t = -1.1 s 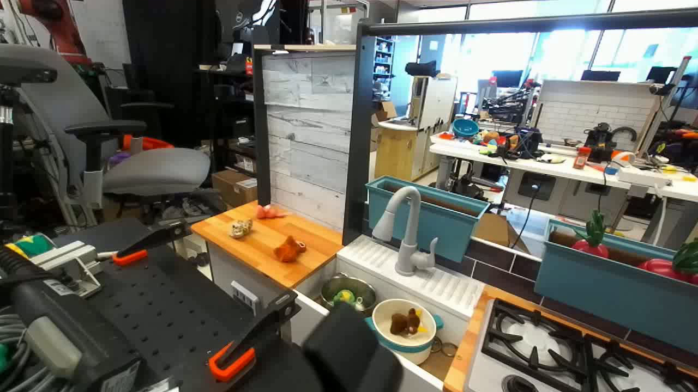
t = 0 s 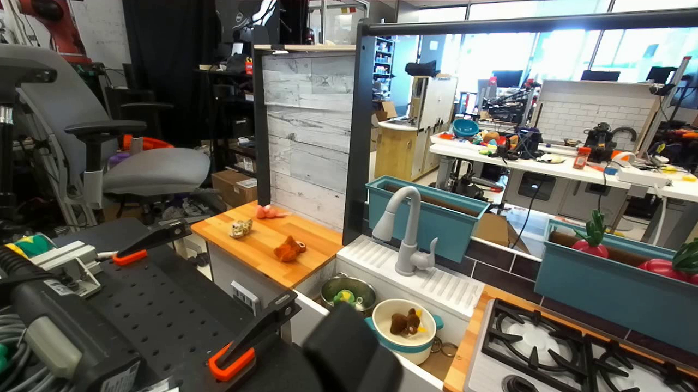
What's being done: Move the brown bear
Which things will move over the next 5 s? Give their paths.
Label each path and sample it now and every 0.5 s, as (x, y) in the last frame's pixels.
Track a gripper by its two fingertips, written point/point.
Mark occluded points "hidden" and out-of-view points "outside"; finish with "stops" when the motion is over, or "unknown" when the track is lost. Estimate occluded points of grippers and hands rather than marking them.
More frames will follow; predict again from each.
orange-brown plush bear: (289, 249) (289, 249) (289, 249) (289, 249) (289, 249) (289, 249) (289, 249) (290, 249) (291, 245) (285, 232) (278, 219)
gripper: outside (212, 41)/(166, 31) (269, 134)/(228, 125) (291, 188)/(254, 180) (299, 221)/(266, 211) (301, 232)/(270, 223) (304, 245)/(273, 238) (306, 259)/(280, 253) (301, 258)/(292, 257) (301, 236)/(298, 235) (290, 225)/(287, 225)

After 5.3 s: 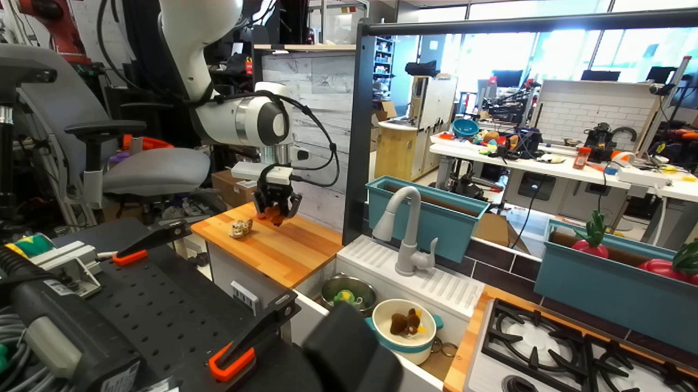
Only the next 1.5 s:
orange-brown plush bear: (275, 212) (271, 221) (269, 228) (269, 231)
gripper: (281, 227)/(278, 226) (273, 239)/(269, 238) (278, 240)/(264, 237) (286, 230)/(256, 226)

